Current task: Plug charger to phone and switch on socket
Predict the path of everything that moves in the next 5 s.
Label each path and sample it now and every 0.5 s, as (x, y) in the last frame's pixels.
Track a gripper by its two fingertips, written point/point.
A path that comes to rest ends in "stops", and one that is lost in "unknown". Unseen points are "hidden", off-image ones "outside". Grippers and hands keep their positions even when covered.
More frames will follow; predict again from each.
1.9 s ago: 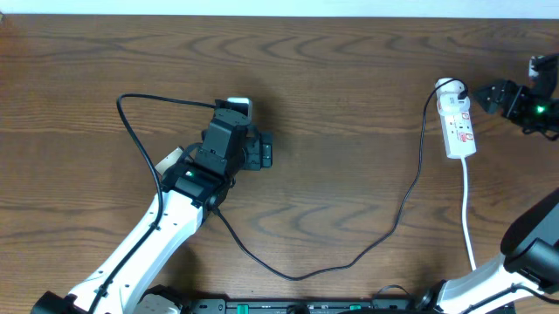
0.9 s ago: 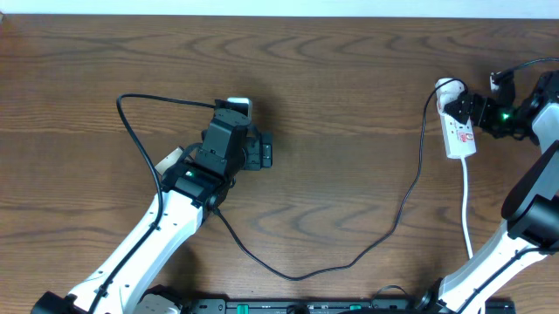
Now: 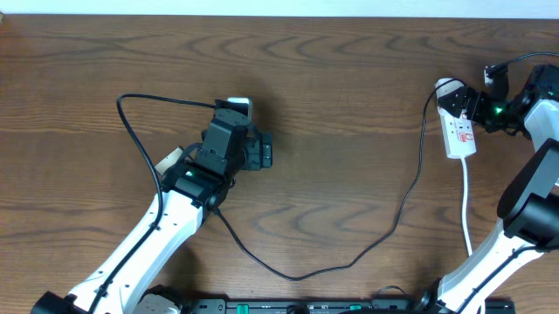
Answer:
robot's right gripper: (440, 102)/(465, 112) (440, 105)/(466, 116) (438, 102)/(465, 113) (436, 101)/(463, 112) (435, 102)/(463, 112) (436, 101)/(463, 113) (436, 102)/(463, 117) (435, 101)/(463, 116) (468, 94)/(505, 113) (484, 93)/(525, 117) (484, 93)/(525, 117)

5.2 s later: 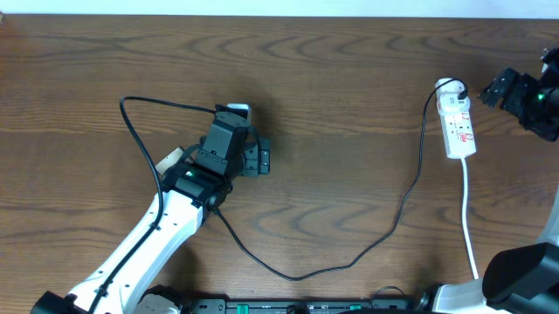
robot's left gripper: (227, 142)/(266, 146) (225, 138)/(264, 143) (199, 153)/(238, 161) (168, 165)/(209, 173) (152, 176)/(194, 180) stops
robot's right gripper: (484, 93)/(525, 117) (484, 93)/(525, 117) (484, 94)/(526, 118) (484, 94)/(526, 118) (484, 94)/(526, 118) (484, 94)/(526, 118) (484, 94)/(526, 118) (484, 94)/(526, 118) (486, 93)/(528, 118) (435, 60)/(477, 74) (400, 83)/(449, 88)

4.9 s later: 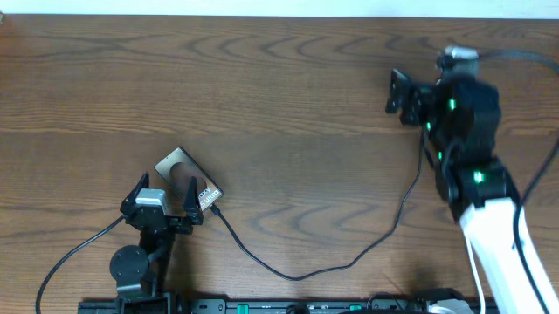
robot's right gripper: (396, 75)/(444, 80) (413, 138)/(461, 143) (403, 166)/(448, 170) (403, 177)/(450, 178) (404, 178)/(452, 178) stops

